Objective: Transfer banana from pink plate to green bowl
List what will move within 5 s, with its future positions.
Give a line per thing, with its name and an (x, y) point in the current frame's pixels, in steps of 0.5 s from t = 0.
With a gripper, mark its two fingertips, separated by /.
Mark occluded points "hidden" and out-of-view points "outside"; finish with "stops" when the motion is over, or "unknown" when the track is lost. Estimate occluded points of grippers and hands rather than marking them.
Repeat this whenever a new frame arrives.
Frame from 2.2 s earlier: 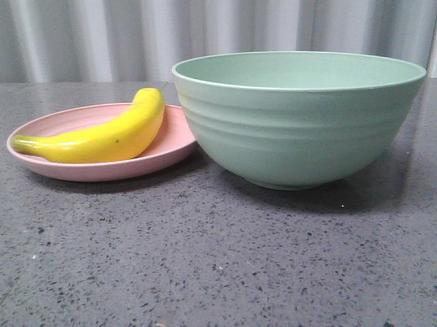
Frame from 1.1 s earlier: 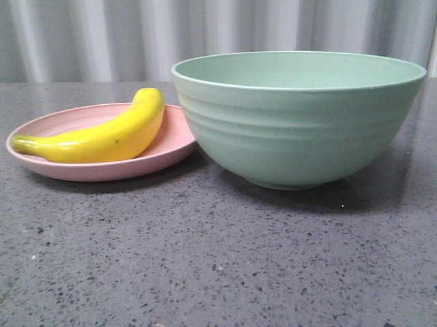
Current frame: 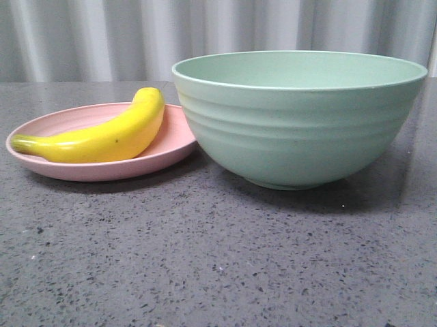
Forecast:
yellow banana: (104, 135) (104, 135) (104, 135) (104, 135) (104, 135) (104, 135) (94, 131) (124, 41) (175, 7) (215, 15) (251, 23)
black robot gripper: outside outside outside outside (129, 126)/(85, 116) (138, 155)/(109, 129) (128, 154)/(104, 126) (172, 60)/(149, 43) (240, 23)/(239, 19) outside outside

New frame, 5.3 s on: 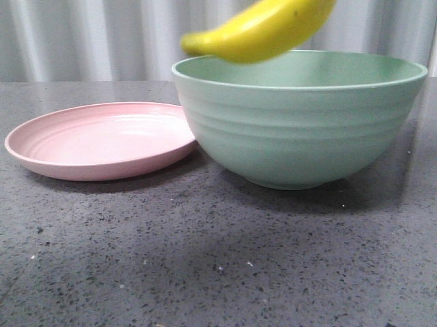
yellow banana: (272, 29) (275, 69) (276, 85) stops

